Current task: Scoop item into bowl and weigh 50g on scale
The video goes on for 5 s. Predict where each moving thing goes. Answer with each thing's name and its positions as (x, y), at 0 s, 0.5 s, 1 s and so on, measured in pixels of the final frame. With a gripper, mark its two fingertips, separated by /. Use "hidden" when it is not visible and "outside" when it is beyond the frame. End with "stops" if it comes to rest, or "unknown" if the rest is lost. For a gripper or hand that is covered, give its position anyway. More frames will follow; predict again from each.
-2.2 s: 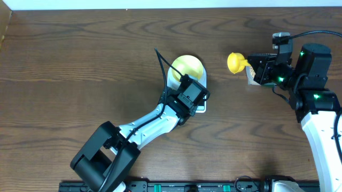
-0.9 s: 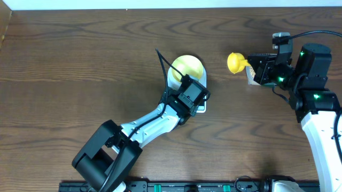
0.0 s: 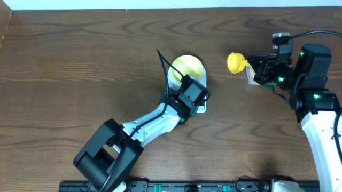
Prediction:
robot's left gripper: (170, 93)/(190, 101) (170, 93)/(190, 101) (169, 93)/(190, 101) (169, 93)/(190, 101) (170, 93)/(190, 101) (169, 94)/(189, 102) (172, 89)/(194, 98) (171, 87)/(194, 96) (171, 87)/(194, 96) (171, 87)/(194, 96) (175, 92)/(197, 103)

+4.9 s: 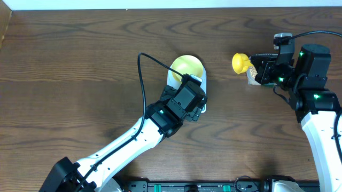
yellow measuring scoop: (243, 63) (243, 63) (245, 59) (245, 59) (245, 59) (245, 59) (245, 59) (246, 58) (252, 59) (273, 62) (288, 65)
robot's left gripper: (175, 92)/(197, 102) (160, 85)/(183, 96) (149, 79)/(170, 89) (149, 80)/(170, 91) (151, 83)/(169, 100) (155, 85)/(171, 103) stops
robot's right gripper: (252, 58)/(252, 58) (253, 57)/(253, 57) (255, 54)/(255, 54) (255, 54)/(255, 54) (255, 54)/(255, 54) (255, 54)/(255, 54) (255, 54)/(255, 54) (255, 53)/(255, 53) (261, 53)/(261, 53) (283, 56)/(283, 56) (295, 62)/(295, 62)

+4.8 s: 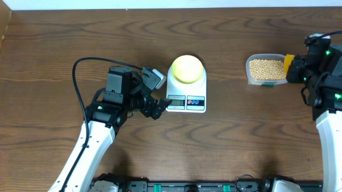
yellow measuring scoop: (290, 64) (286, 65) (282, 67) (277, 68) (272, 69) (267, 69) (265, 69) (269, 68) (276, 67) (273, 66) (270, 64)
robot's right gripper: (296, 58)/(296, 58) (290, 65)/(290, 65) (286, 67)/(286, 67) (280, 66)/(280, 66) (275, 66)/(275, 66) (269, 66)/(269, 66) (268, 67)/(268, 67) (279, 66)/(279, 66) (290, 66)/(290, 66) (293, 65)/(293, 65) (287, 63)/(287, 63)

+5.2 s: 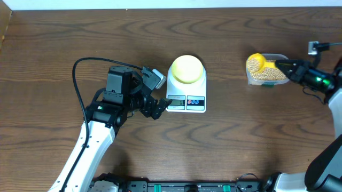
yellow measuring scoop: (260, 63) (237, 60) (219, 60) (206, 62) (202, 63) (199, 63) (197, 63) stops
robot's right gripper: (276, 62)/(276, 62) (252, 56)/(252, 56) (233, 55)/(233, 55) (220, 57)/(220, 57) (213, 58)/(213, 58) (209, 59)/(209, 59) (207, 59)/(207, 59) stops

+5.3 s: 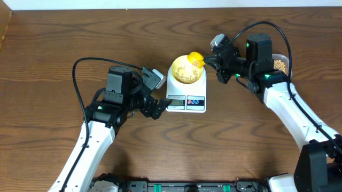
yellow measuring scoop: (197, 60) (196, 59) (196, 58) (198, 54) (212, 49) (236, 47) (257, 49) (274, 53) hidden hidden hidden
robot's right gripper: (205, 59)/(205, 59) (203, 61)/(203, 61) (202, 60)/(202, 60) (204, 57)/(204, 57) (216, 50)/(216, 50) (241, 47)/(241, 47) (258, 51)/(258, 51) (275, 57)/(275, 57) (284, 60)/(284, 60) (278, 67)/(278, 67) (271, 68)/(271, 68)

